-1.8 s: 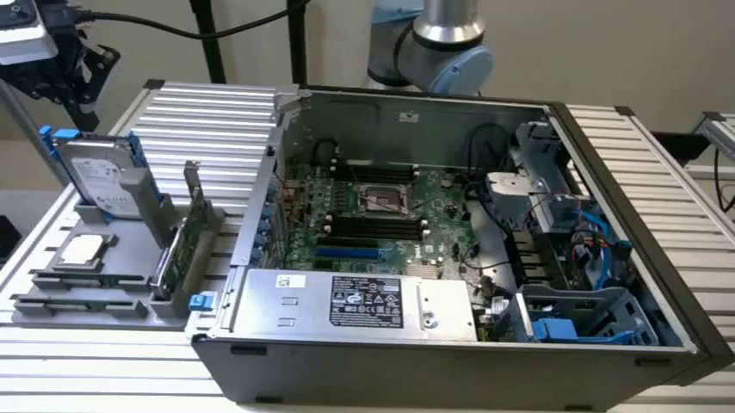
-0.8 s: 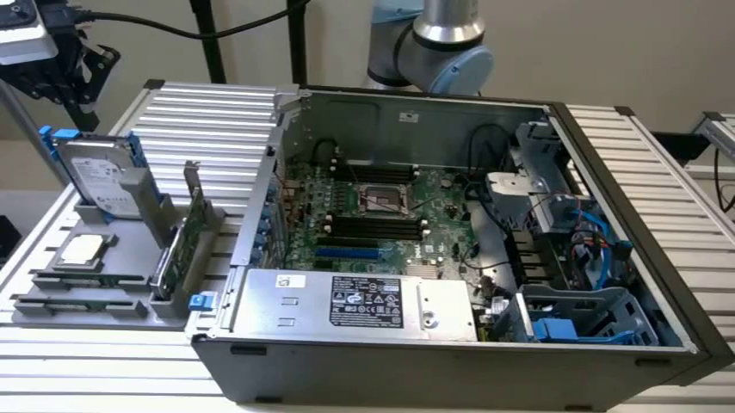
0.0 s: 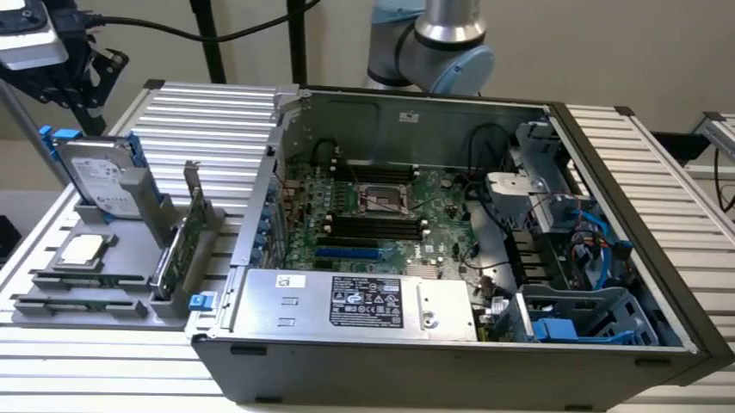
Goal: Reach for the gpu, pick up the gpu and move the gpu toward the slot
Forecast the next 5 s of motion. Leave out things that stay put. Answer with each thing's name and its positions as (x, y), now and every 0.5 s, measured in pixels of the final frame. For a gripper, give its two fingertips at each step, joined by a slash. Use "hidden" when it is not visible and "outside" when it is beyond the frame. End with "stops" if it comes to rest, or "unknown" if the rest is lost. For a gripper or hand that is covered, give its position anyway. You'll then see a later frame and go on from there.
black two-finger gripper: (91, 133)/(99, 132) (104, 141)/(112, 140) (115, 149)/(123, 147) (125, 156)/(133, 155) (136, 163)/(144, 162) (143, 169)/(152, 168) (141, 168)/(154, 168) (139, 168)/(156, 168) (136, 168)/(159, 169) (136, 170)/(161, 171) (136, 174)/(164, 175)

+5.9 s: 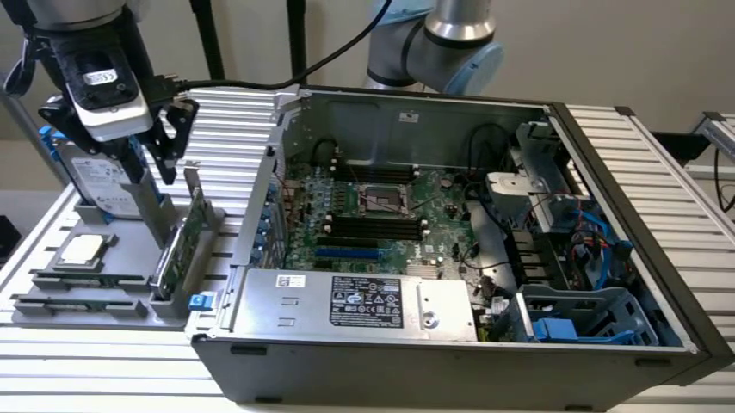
black two-finger gripper: (136, 181)/(169, 182) (138, 187)/(171, 188) (141, 193)/(173, 194) (144, 199)/(175, 201) (147, 206)/(177, 207) (150, 213)/(180, 213) (154, 219)/(183, 219) (157, 225)/(185, 225) (160, 232)/(188, 232) (161, 235)/(189, 235) (162, 238)/(190, 238)

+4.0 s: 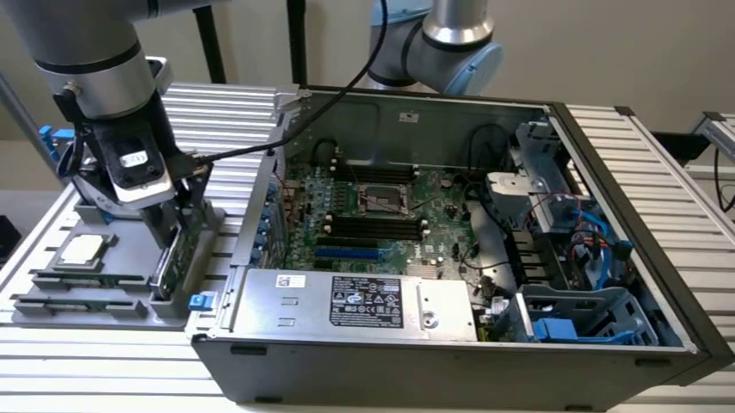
black two-finger gripper: (160, 232)/(188, 232) (161, 235)/(189, 235) (162, 238)/(190, 238) (163, 242)/(191, 241) (164, 245)/(192, 243) stops

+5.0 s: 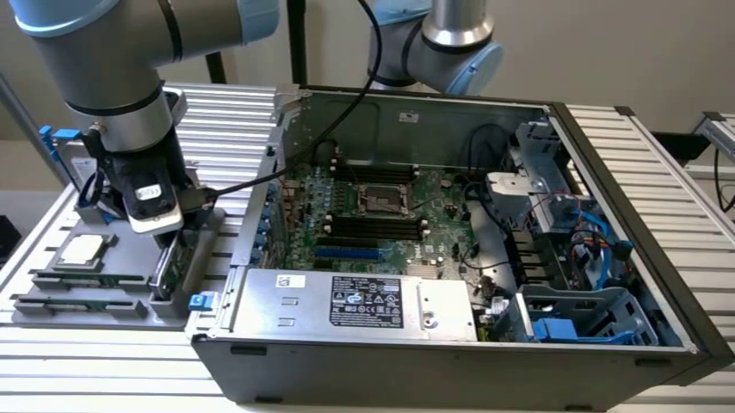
green graphics card (GPU): (181, 245) (180, 245) (179, 245) (179, 245) (179, 245) (179, 244) (177, 242) (172, 236) (167, 227) (160, 215) (154, 202)
black two-finger gripper: (167, 247)/(187, 247) (166, 247)/(186, 247) (165, 247)/(185, 247) (165, 246)/(185, 246) (165, 246)/(185, 246) (165, 246)/(185, 246) (163, 241)/(183, 242) (158, 233)/(179, 234) (152, 220)/(173, 223) (146, 205)/(168, 208) (141, 190)/(162, 194)

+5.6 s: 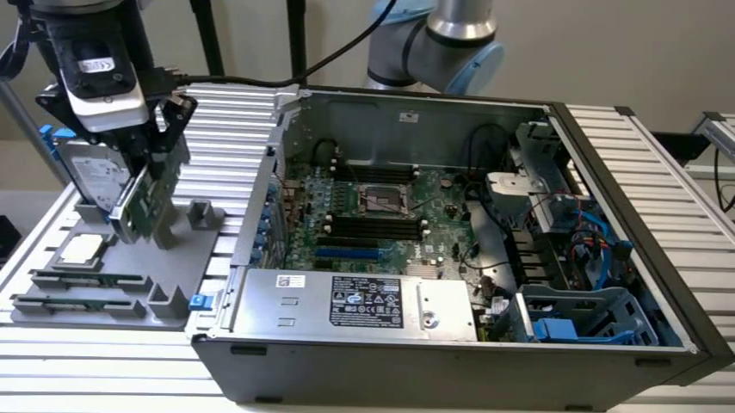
green graphics card (GPU): (149, 187) (157, 173) (170, 160) (188, 148) (209, 139) (231, 133) (253, 131) (276, 131) (299, 133) (324, 135) (349, 138)
black two-finger gripper: (136, 173)/(157, 177) (144, 157)/(166, 161) (158, 142)/(180, 146) (177, 127)/(198, 131) (199, 118)/(220, 122) (222, 113)/(244, 116) (245, 110)/(268, 114) (268, 111)/(291, 114) (292, 112)/(315, 116) (317, 115)/(339, 119) (341, 118)/(363, 121)

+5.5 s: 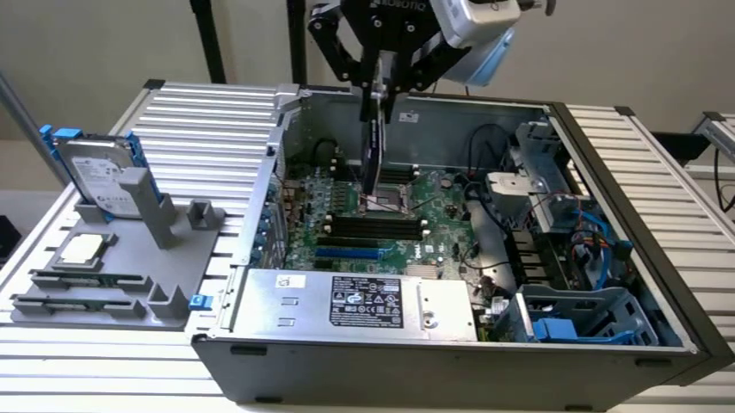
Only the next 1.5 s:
green graphics card (GPU): (373, 140) (397, 145) (411, 148) (419, 150)
black two-finger gripper: (365, 120)/(387, 124) (387, 126)/(408, 130) (401, 130)/(422, 133) (409, 132)/(431, 135)

